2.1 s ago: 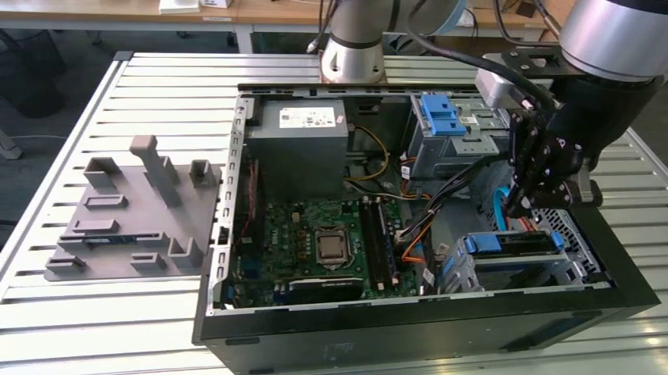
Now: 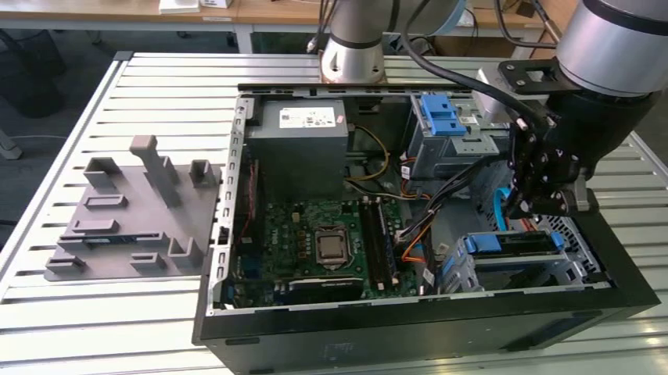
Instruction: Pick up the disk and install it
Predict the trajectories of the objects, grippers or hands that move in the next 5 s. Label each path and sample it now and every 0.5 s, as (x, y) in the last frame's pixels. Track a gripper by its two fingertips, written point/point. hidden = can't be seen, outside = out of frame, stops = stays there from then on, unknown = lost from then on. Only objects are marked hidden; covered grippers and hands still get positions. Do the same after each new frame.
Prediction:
gripper: (516, 210)/(518, 214) (516, 209)/(518, 214) (517, 213)/(519, 218) (516, 215)/(518, 219) (516, 220)/(518, 224) (516, 223)/(518, 227) (515, 221)/(517, 226) (516, 225)/(518, 230) stops

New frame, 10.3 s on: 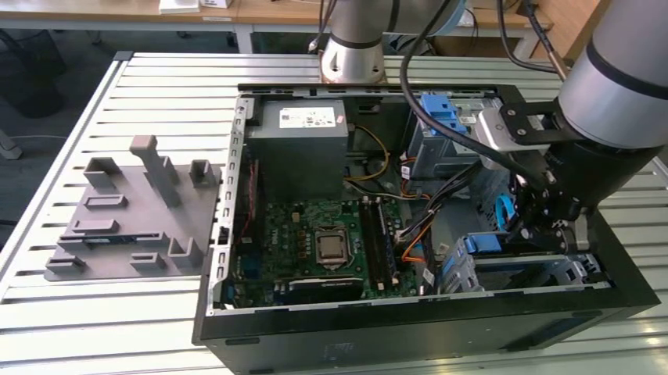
gripper: (517, 232)/(519, 237) (517, 232)/(519, 237) (517, 232)/(519, 237) (516, 231)/(519, 238) (516, 229)/(520, 240) (515, 226)/(521, 243) (515, 225)/(522, 242) (517, 223)/(524, 240) (519, 221)/(526, 238) stops

